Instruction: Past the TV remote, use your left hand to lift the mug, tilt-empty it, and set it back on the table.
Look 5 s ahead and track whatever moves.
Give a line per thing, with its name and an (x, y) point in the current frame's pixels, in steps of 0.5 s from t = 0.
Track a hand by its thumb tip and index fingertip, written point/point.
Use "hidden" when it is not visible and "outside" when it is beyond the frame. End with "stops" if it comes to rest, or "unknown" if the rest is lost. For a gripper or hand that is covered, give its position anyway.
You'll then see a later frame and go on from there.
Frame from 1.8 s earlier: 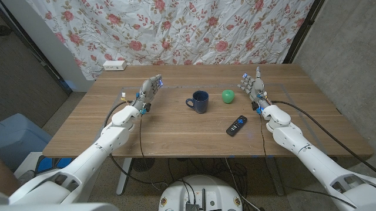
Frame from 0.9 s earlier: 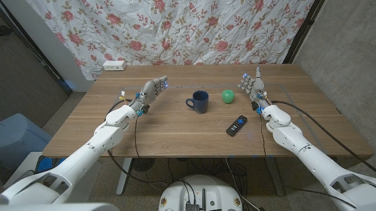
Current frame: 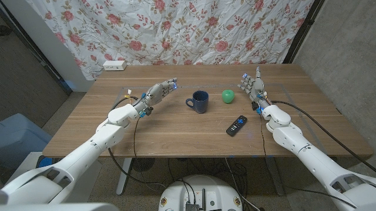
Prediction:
left robot hand: (173, 83)/(177, 79) (178, 87)/(181, 79) (182, 91)/(185, 80) (186, 96)/(189, 84) (189, 99)/(191, 86) (191, 100)/(193, 87) (193, 102)/(195, 88) (195, 104)/(197, 90) (197, 105)/(197, 91) stops

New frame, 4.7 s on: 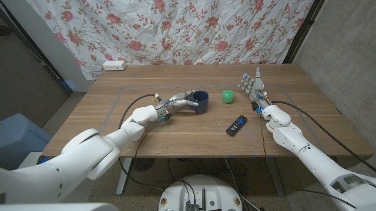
dark blue mug: (199, 102) (199, 102) (200, 102) (200, 101) (201, 101) (201, 101) (200, 100) (198, 98) (196, 96) (193, 95) (191, 94)
left robot hand: (198, 104)/(197, 91) (200, 105)/(198, 91) (201, 104)/(198, 92) (202, 105)/(198, 92) (204, 105)/(199, 94) (204, 105)/(199, 94) (203, 105)/(197, 93) (202, 102)/(195, 90) (199, 101)/(193, 88) (197, 100)/(190, 87) (195, 100)/(188, 86)

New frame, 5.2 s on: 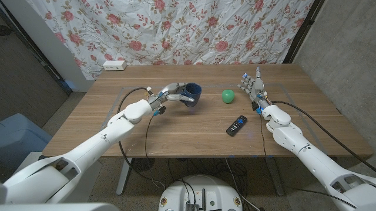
dark blue mug: (190, 94) (187, 94) (183, 93) (183, 94) (183, 94) (183, 94) (182, 97) (181, 97) (179, 98) stops
left robot hand: (194, 100)/(187, 86) (190, 100)/(185, 85) (187, 100)/(182, 83) (186, 101)/(182, 83) (185, 102)/(183, 84) (185, 104)/(184, 84) (184, 106)/(185, 85) (182, 107)/(186, 87) (181, 108)/(185, 87) (179, 108)/(184, 88) (177, 109)/(184, 89)

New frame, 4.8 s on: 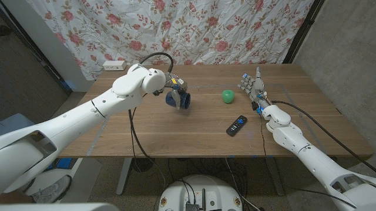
dark blue mug: (178, 99) (176, 100) (173, 100) (170, 100) (169, 99) (169, 98) (170, 100) (173, 100) (175, 100) (178, 99) (180, 99)
left robot hand: (179, 109)/(184, 88) (176, 110)/(183, 90) (172, 110)/(180, 91) (169, 110)/(179, 91) (167, 109)/(177, 90) (167, 108)/(177, 89) (171, 110)/(178, 90) (174, 110)/(179, 90) (177, 109)/(180, 89) (180, 108)/(180, 89) (183, 107)/(181, 88)

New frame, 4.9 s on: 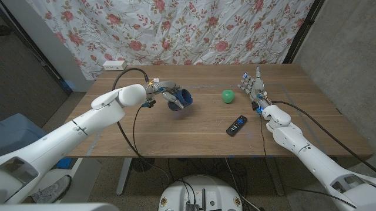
dark blue mug: (180, 99) (182, 98) (184, 98) (187, 100) (190, 103) (193, 102) (196, 103) (199, 105) stops
left robot hand: (183, 108)/(181, 88) (185, 106)/(181, 88) (189, 104)/(182, 87) (192, 104)/(184, 90) (195, 107)/(187, 93) (197, 105)/(189, 93) (201, 107)/(193, 95) (204, 108)/(196, 97) stops

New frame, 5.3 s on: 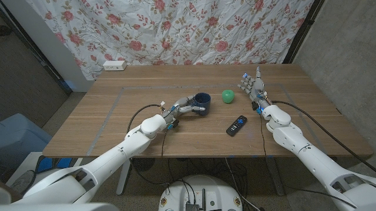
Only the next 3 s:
left robot hand: (205, 109)/(197, 96) (204, 109)/(196, 96) (203, 110)/(196, 95) (202, 107)/(197, 92) (200, 103)/(196, 89) (194, 97)/(191, 85) (187, 90)/(183, 82)

